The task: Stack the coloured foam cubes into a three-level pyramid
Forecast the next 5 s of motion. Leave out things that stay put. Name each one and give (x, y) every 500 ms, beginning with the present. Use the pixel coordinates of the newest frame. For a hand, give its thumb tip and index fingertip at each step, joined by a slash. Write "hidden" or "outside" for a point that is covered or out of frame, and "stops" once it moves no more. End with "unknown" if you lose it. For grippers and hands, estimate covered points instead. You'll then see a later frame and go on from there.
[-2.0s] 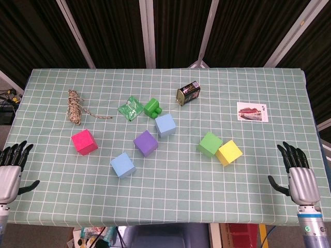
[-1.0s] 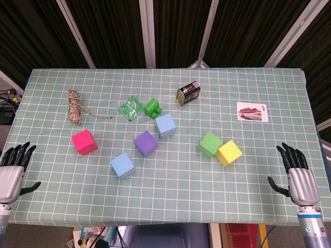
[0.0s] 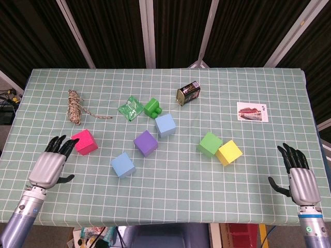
light blue foam cube: (123, 165) (123, 165) (123, 165) (123, 165) (123, 165) (123, 165) (123, 165) (121, 168) (123, 164) (130, 160) (136, 158)
left robot hand: (73, 176)/(79, 139) (102, 177)/(114, 144) (116, 176)/(133, 149) (121, 175)/(140, 148) (116, 176)/(139, 148) (114, 176)/(137, 149) (113, 178)/(137, 151) (116, 179)/(137, 151) (118, 174)/(133, 143) (129, 171)/(134, 136) (137, 169)/(140, 134)

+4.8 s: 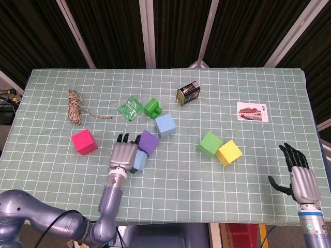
light blue foam cube: (136, 160) (137, 156) (140, 156) stops
left robot hand: (136, 170)/(140, 135) (139, 166)/(140, 132) (143, 166)/(141, 132) (145, 166)/(143, 132) (145, 167)/(144, 134) (143, 167)/(142, 134) (139, 169)/(139, 135) (120, 163)/(119, 126) (86, 153)/(80, 117) (81, 155)/(73, 122) (87, 156)/(79, 124)

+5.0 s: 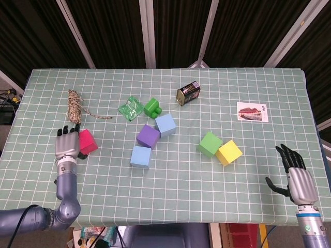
light blue foam cube: (141, 157) (141, 157) (141, 157) (141, 157) (141, 157) (141, 157) (142, 157) (146, 158) (150, 159) (153, 160) (156, 161)
red foam cube: (84, 142) (86, 143) (95, 145) (106, 149) (114, 151) (119, 153) (122, 155) (127, 156) (133, 157) (135, 158) (138, 159)
left robot hand: (87, 156)/(79, 124) (86, 153)/(79, 124) (93, 154)/(95, 124) (102, 158)/(114, 130) (109, 160)/(123, 133) (114, 161)/(127, 134) (119, 162)/(131, 136) (124, 164)/(138, 137) (129, 165)/(142, 138) (131, 166)/(145, 139) (134, 167)/(148, 140)

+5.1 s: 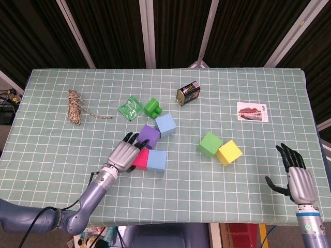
left robot hand: (135, 167)/(148, 141) (136, 168)/(150, 141) (137, 167)/(150, 140) (136, 168)/(150, 140) (136, 169)/(149, 141) (130, 167)/(143, 138) (120, 172)/(134, 144) (119, 178)/(134, 149) (121, 180)/(137, 151) (119, 178)/(134, 150) (103, 172)/(114, 138)

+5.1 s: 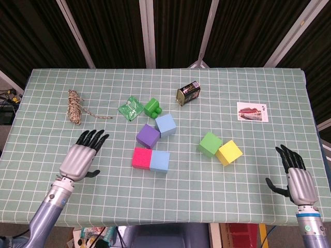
yellow foam cube: (229, 153) (229, 153) (229, 153) (229, 153) (229, 151) (229, 151) (230, 150) (234, 149) (233, 148) (233, 150) (230, 160)
left robot hand: (99, 171)/(109, 135) (61, 180)/(58, 143) (58, 178)/(55, 141) (58, 173)/(54, 136) (58, 172)/(53, 134) (58, 172)/(53, 134) (58, 173)/(53, 134) (60, 173)/(55, 136) stops
right robot hand: (266, 178)/(276, 147) (263, 179)/(272, 147) (247, 175)/(254, 143) (230, 167)/(235, 138) (226, 163)/(233, 134) (220, 164)/(228, 135) (223, 158)/(232, 129) (232, 157)/(241, 129) (231, 157)/(240, 128) (232, 159)/(240, 129) (231, 170)/(234, 138)

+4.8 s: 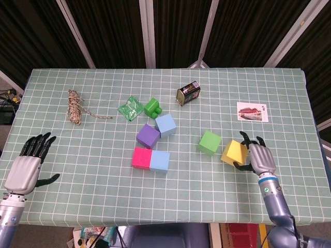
yellow foam cube: (235, 153) (224, 167) (212, 168) (200, 166) (191, 164) (185, 163) (181, 164) stops
right robot hand: (234, 163)/(241, 132) (225, 177)/(225, 144) (213, 178)/(211, 145) (201, 176)/(199, 144) (191, 174)/(190, 142) (185, 173)/(183, 142) (182, 174)/(179, 143) stops

